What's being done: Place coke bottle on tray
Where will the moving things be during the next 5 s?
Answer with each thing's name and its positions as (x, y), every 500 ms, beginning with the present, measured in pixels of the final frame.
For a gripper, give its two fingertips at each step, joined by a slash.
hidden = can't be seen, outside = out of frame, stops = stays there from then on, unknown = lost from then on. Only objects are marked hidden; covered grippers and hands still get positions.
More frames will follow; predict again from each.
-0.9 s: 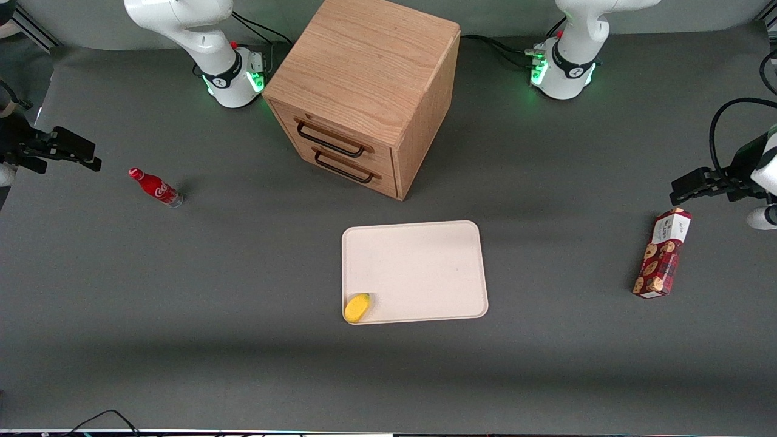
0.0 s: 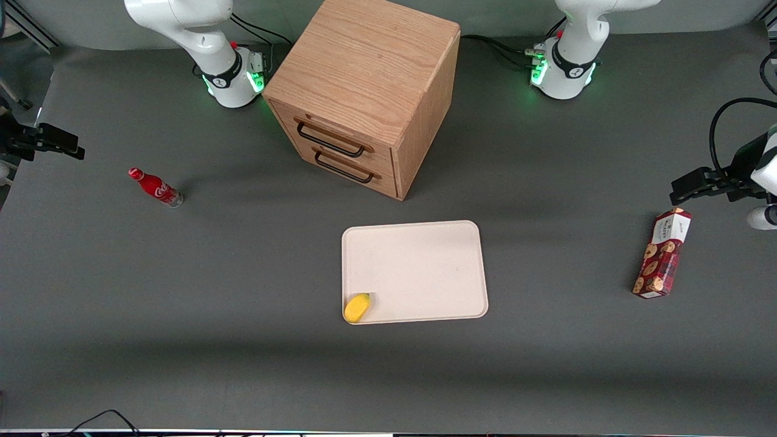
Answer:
red coke bottle: (157, 187) (157, 187) (157, 187) (157, 187) (145, 188) (102, 181) (162, 188) (265, 224) (338, 250) (357, 255) (357, 255)
gripper: (37, 157)/(83, 156) (111, 178)/(144, 177) (127, 180)/(159, 177) (135, 179)/(149, 178) (128, 179)/(139, 178) (65, 171)/(81, 169) (124, 173)/(141, 171) (270, 212)/(284, 216) (330, 243)/(341, 249) (347, 243)/(357, 249) (303, 230)/(338, 247)

